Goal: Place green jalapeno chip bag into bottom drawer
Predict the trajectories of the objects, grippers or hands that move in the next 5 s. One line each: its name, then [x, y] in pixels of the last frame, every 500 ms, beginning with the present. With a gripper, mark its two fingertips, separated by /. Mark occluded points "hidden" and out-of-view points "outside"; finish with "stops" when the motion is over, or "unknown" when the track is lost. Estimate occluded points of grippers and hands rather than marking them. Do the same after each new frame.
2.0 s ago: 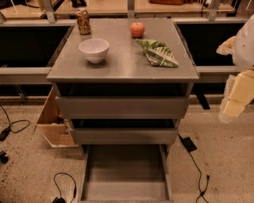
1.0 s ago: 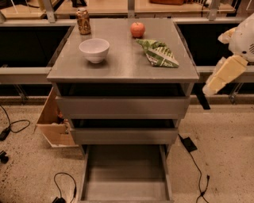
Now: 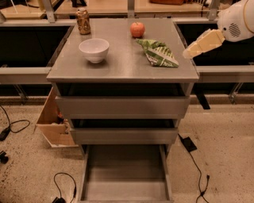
green jalapeno chip bag: [158, 53] [158, 53] [158, 53] [158, 53] [157, 53] [156, 52] [156, 51] [171, 49] [190, 57] [201, 74] [205, 94]
robot gripper: [186, 55]/[219, 21] [173, 57]/[204, 27] [158, 59]/[185, 36] [151, 60]/[172, 41] [151, 57]/[164, 44] [154, 53]/[160, 47] [156, 50]/[160, 46] [170, 45]/[174, 41] [188, 52]/[192, 46] [201, 70]/[204, 64] [207, 90]/[210, 85]

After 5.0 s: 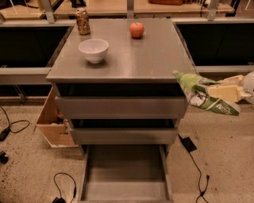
green jalapeno chip bag: [205, 94] [201, 95] [189, 113] [175, 140] [168, 151] [164, 163] [159, 177] [156, 182] [150, 183] stops
robot gripper: [207, 90]/[210, 85] [203, 92]/[206, 87] [190, 111]/[194, 107] [177, 139]/[181, 135] [171, 150]/[175, 146] [166, 161]/[169, 158] [160, 175]/[163, 172] [156, 180]/[159, 177] [150, 181]/[153, 178] stops

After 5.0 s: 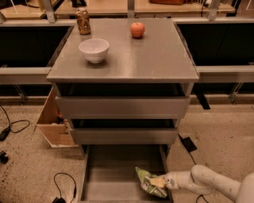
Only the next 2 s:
robot gripper: [150, 181]/[153, 178] [146, 184]/[156, 177] [146, 186]/[161, 176] [148, 181]/[162, 167] [154, 173]/[166, 154]

